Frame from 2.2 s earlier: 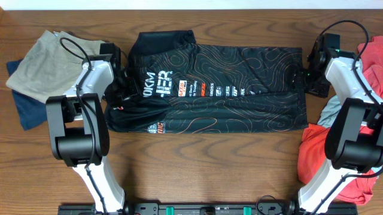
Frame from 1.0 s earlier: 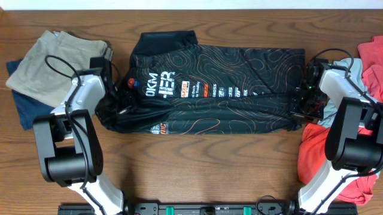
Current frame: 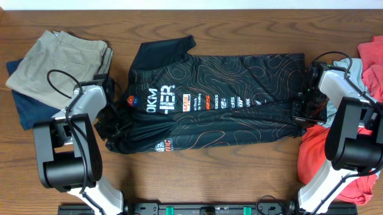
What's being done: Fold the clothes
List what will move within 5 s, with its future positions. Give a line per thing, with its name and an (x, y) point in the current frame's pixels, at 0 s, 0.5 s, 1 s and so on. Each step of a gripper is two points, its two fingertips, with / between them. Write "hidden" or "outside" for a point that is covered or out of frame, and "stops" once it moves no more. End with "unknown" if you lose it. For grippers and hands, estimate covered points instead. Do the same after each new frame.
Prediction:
robot's left gripper: (120, 142)/(128, 138) (114, 140)/(129, 132) (108, 96)/(128, 85) (112, 68)/(134, 60) (123, 54)/(144, 49) (129, 61)/(149, 57) (151, 62)/(153, 62) (148, 58)/(149, 58) (140, 65)/(141, 64) (137, 66)/(138, 66) (137, 65)/(137, 65)
robot's right gripper: (302, 129)/(302, 129) (297, 116)/(309, 119) (300, 98)/(313, 102) (297, 96)/(311, 100) (297, 97)/(311, 101) (297, 99)/(310, 103) (297, 100)/(310, 103) (298, 83)/(312, 87) (303, 54)/(317, 57) (296, 56)/(307, 59) (300, 56)/(300, 56)

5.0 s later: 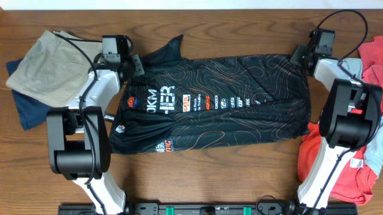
black printed jersey: (209, 102) (202, 112) (198, 119) (198, 124) (197, 128) stops
robot's left gripper: (137, 65)/(137, 65) (127, 66)/(128, 66) (124, 99)/(124, 98) (124, 110)/(124, 109) (117, 126)/(118, 125) (113, 135)/(122, 131) (110, 105)/(126, 98) (131, 105)/(146, 102) (145, 104)/(146, 104) (149, 120)/(150, 120) (125, 124)/(128, 124)
robot's right gripper: (300, 56)/(300, 56) (310, 74)/(310, 74) (316, 108)/(316, 108) (317, 111)/(317, 111) (315, 114)/(315, 114) (311, 114)/(319, 117) stops

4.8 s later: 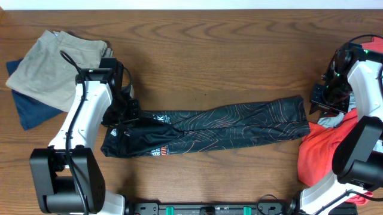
black printed jersey: (200, 130) (200, 130) (200, 130) (200, 130) (200, 130) (214, 126) (222, 123) (218, 124) (210, 127) stops
robot's left gripper: (134, 126)/(135, 126) (110, 124)/(129, 120) (124, 119)/(133, 117) (126, 118)/(134, 115) stops
robot's right gripper: (311, 113)/(319, 116) (311, 113)/(320, 116) (305, 113)/(317, 115) (296, 116)/(310, 116) (294, 118)/(296, 118) (305, 112)/(305, 112) (319, 100)/(319, 100) (288, 99)/(288, 99) (255, 108)/(255, 108) (249, 115)/(249, 115) (240, 120)/(250, 116)

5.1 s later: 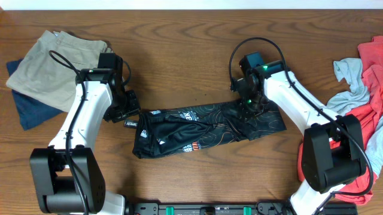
black printed jersey: (208, 127) (208, 127) (208, 127) (208, 127) (208, 127) (208, 126) (208, 126) (208, 125) (208, 125) (202, 124) (161, 121)
robot's left gripper: (127, 117)/(136, 114) (125, 118)/(137, 113) (125, 118)/(137, 113) (125, 118)/(137, 113) (125, 118)/(137, 113) (125, 118)/(137, 113) (120, 120)/(143, 112) (127, 132)/(152, 124) (141, 139)/(160, 133) (147, 137)/(148, 137) (102, 111)/(103, 111)
robot's right gripper: (240, 120)/(251, 115) (245, 112)/(259, 107) (221, 111)/(235, 103) (221, 113)/(233, 106) (231, 108)/(231, 108) (224, 103)/(229, 101) (222, 106)/(234, 99) (228, 101)/(243, 94) (235, 100)/(250, 95) (242, 99)/(256, 95) (269, 97)/(283, 95)

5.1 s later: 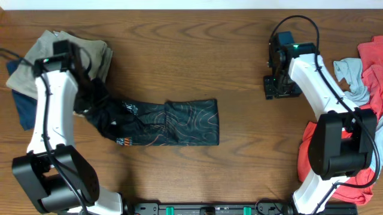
black printed jersey: (153, 121) (176, 122) (190, 124) (190, 124) (190, 124) (190, 124) (192, 124) stops
robot's left gripper: (106, 105)/(107, 104) (174, 102)/(174, 102) (200, 107)/(201, 107) (196, 105)/(197, 104) (196, 105)/(196, 105) (199, 107)/(200, 107) (208, 113)/(218, 113) (185, 108)/(199, 108) (149, 97)/(163, 93) (150, 111)/(164, 107) (150, 111)/(164, 107)
robot's right gripper: (271, 97)/(286, 96) (272, 97)/(286, 96) (271, 97)/(286, 96) (259, 100)/(259, 100) (232, 117)/(232, 117) (225, 122)/(225, 122) (224, 121)/(224, 121) (248, 103)/(253, 102) (213, 102)/(218, 99) (207, 108)/(211, 105) (230, 110)/(230, 110)

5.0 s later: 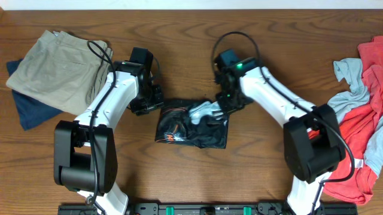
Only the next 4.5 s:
robot's right gripper: (230, 110)/(230, 110) (238, 114)/(245, 112) (218, 114)/(225, 112) (217, 132)/(217, 132) (228, 145)/(232, 143) (226, 132)/(231, 130) (218, 137)/(227, 134) (237, 142)/(240, 141) (242, 133)/(244, 132) (219, 101)/(229, 99)

